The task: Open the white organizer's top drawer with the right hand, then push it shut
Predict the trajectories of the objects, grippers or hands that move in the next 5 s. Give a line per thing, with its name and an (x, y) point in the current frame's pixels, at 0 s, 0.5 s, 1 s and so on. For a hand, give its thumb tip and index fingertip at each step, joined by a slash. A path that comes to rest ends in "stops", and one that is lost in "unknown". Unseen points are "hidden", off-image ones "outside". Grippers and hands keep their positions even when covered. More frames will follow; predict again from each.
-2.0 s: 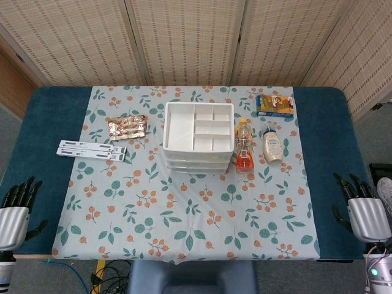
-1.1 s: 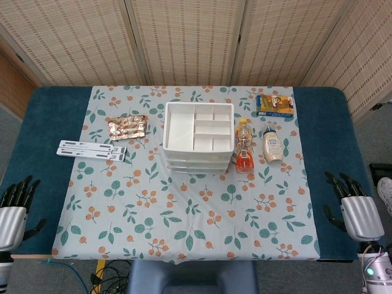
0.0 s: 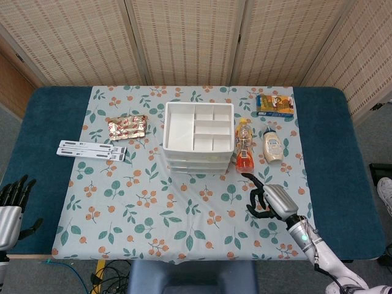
right robot hand: (247, 205)/(242, 174) (219, 201)/(214, 175) (204, 191)/(200, 165) (197, 185)/(193, 160) (193, 181)/(189, 159) (191, 180)/(186, 160) (192, 183)/(186, 163) (194, 187)/(187, 167) (200, 193)/(192, 173) (210, 192)/(199, 170) (218, 185)/(207, 162)

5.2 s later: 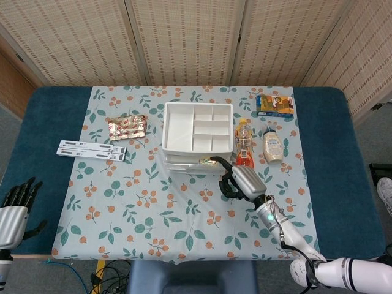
clear plastic top drawer: (197, 147) (197, 147) (196, 155) (196, 168) (196, 175) stops
small metal chain: hidden hidden hidden (180, 171) (180, 180) stops
small yellow packet: (209, 159) (209, 159) (208, 167) (207, 181) (209, 188) stops
right robot hand: (221, 181)/(211, 158) (219, 180)/(209, 158) (217, 187)/(207, 172) (217, 200)/(206, 186) (220, 207)/(208, 189) (221, 203)/(207, 177) (205, 192)/(192, 175) (189, 189)/(178, 173) (183, 186)/(174, 173) (182, 184)/(176, 176) (182, 182)/(178, 177)

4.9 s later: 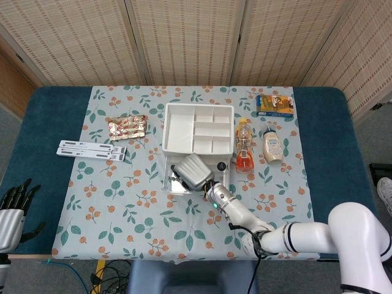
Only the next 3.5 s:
small metal chain: (180, 179) (181, 179) (180, 178) (183, 173) (229, 177) (253, 192) (240, 201) (225, 202)
left robot hand: (44, 222)/(40, 186) (44, 222)/(40, 185) (44, 222)/(40, 185) (46, 222)/(41, 184) (49, 220)/(46, 183) stops
right robot hand: (182, 183)/(178, 177) (183, 182)/(180, 177) (183, 179)/(180, 175) (187, 175)/(184, 171) (233, 180)/(231, 175) (256, 195)/(255, 190) (243, 204)/(241, 199) (228, 205)/(227, 200)

